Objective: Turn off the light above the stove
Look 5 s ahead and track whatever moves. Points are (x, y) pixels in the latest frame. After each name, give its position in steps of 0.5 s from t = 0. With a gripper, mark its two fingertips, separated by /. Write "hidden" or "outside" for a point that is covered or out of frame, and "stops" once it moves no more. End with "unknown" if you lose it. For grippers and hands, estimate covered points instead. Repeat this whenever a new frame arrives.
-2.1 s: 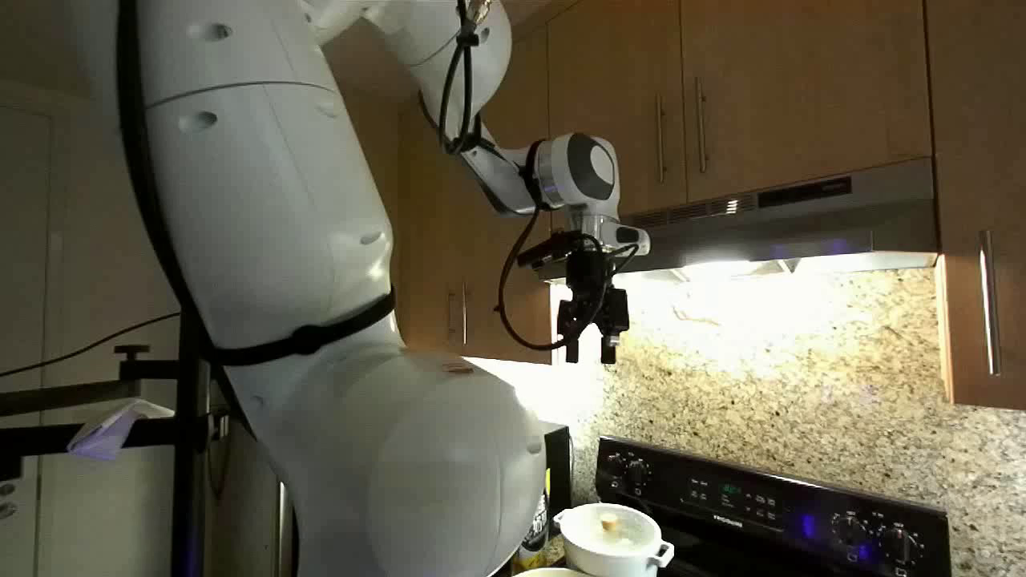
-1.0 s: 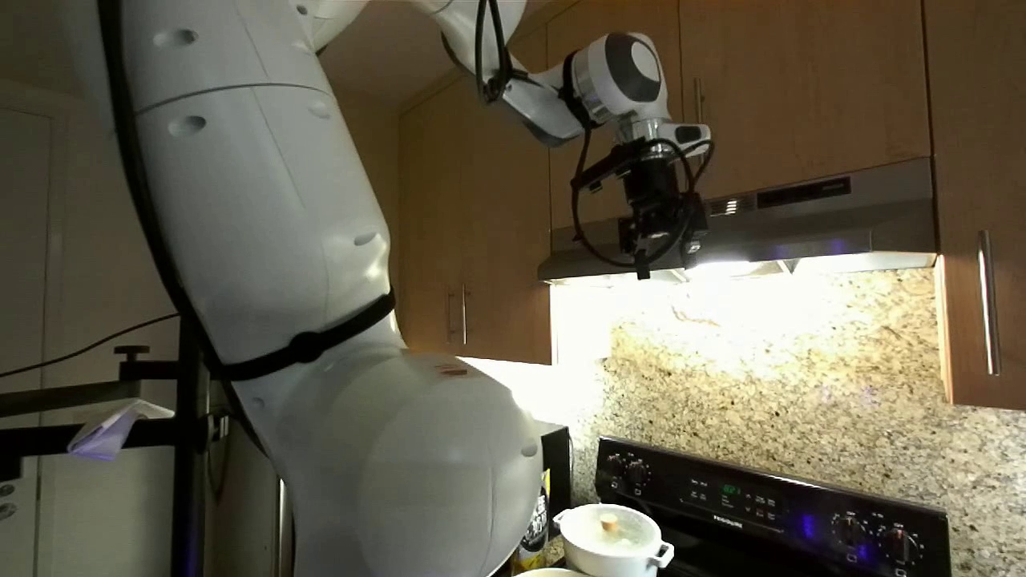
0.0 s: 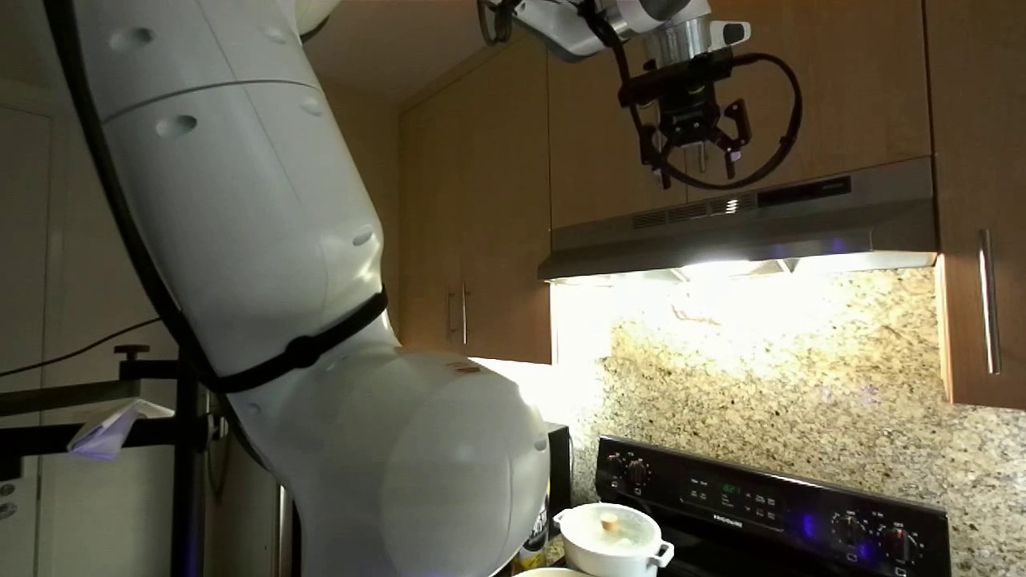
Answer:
gripper: (731, 178)/(672, 188) (746, 168)/(692, 175) (765, 181)/(712, 184) (767, 190)/(715, 189) (775, 194)/(728, 185) (772, 191)/(727, 180) (772, 185)/(728, 173) (792, 187)/(749, 174) (803, 191)/(759, 177) (816, 193)/(773, 178) (856, 200)/(809, 184)

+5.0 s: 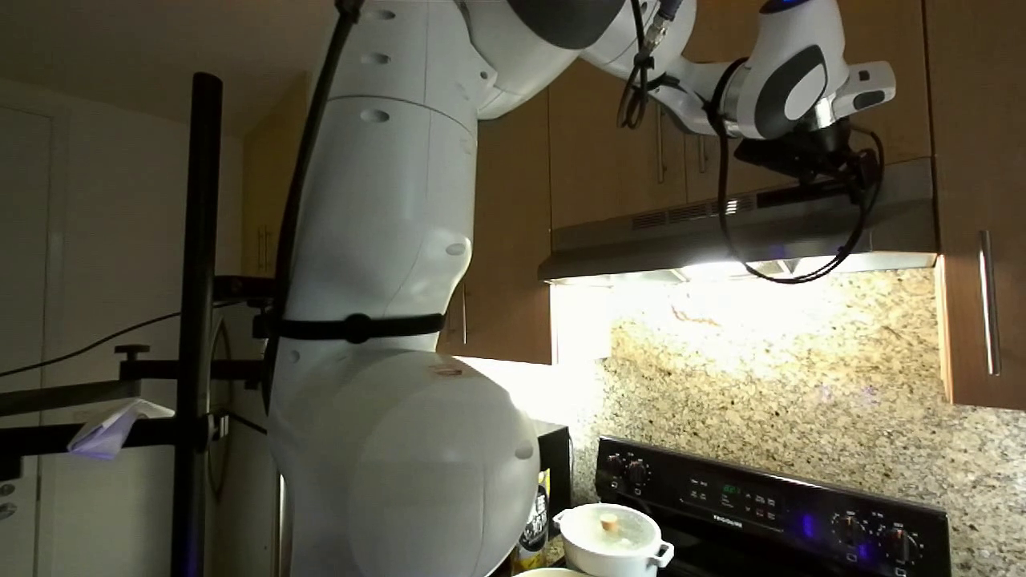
gripper: (856, 200)/(809, 184) (856, 210)/(809, 196) (844, 213)/(796, 201) (843, 207)/(795, 196) (846, 206)/(799, 195) (849, 208)/(803, 195) (851, 207)/(805, 194) (888, 198)/(840, 185) (887, 198)/(840, 185) (847, 189)/(801, 181) (780, 190)/(736, 188)

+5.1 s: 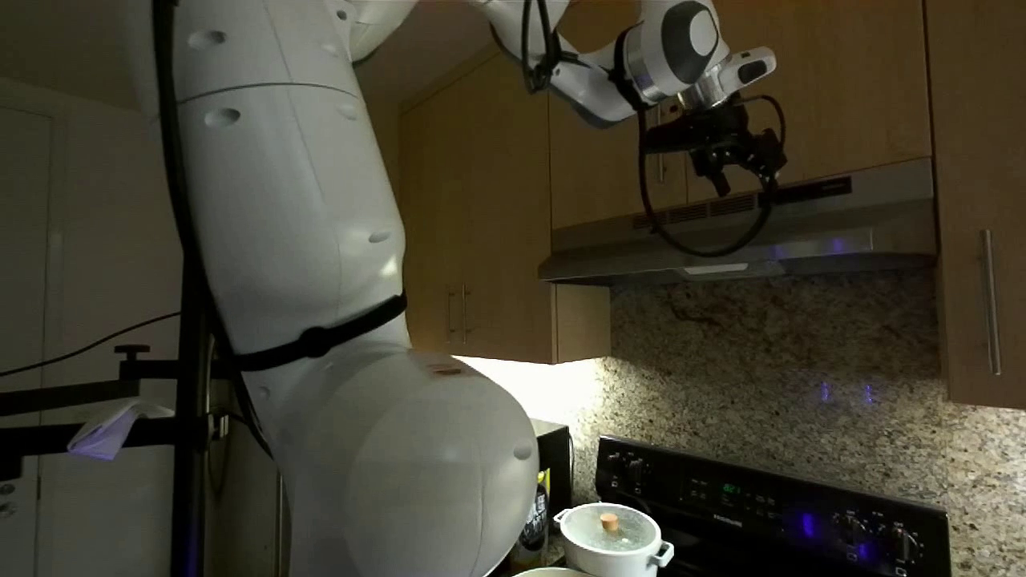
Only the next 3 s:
gripper: (772, 195)/(728, 194) (729, 224)/(687, 227) (729, 230)/(686, 233) (744, 266)/(689, 271) (749, 315)/(688, 315) (717, 356)/(661, 350) (706, 369)/(653, 360)

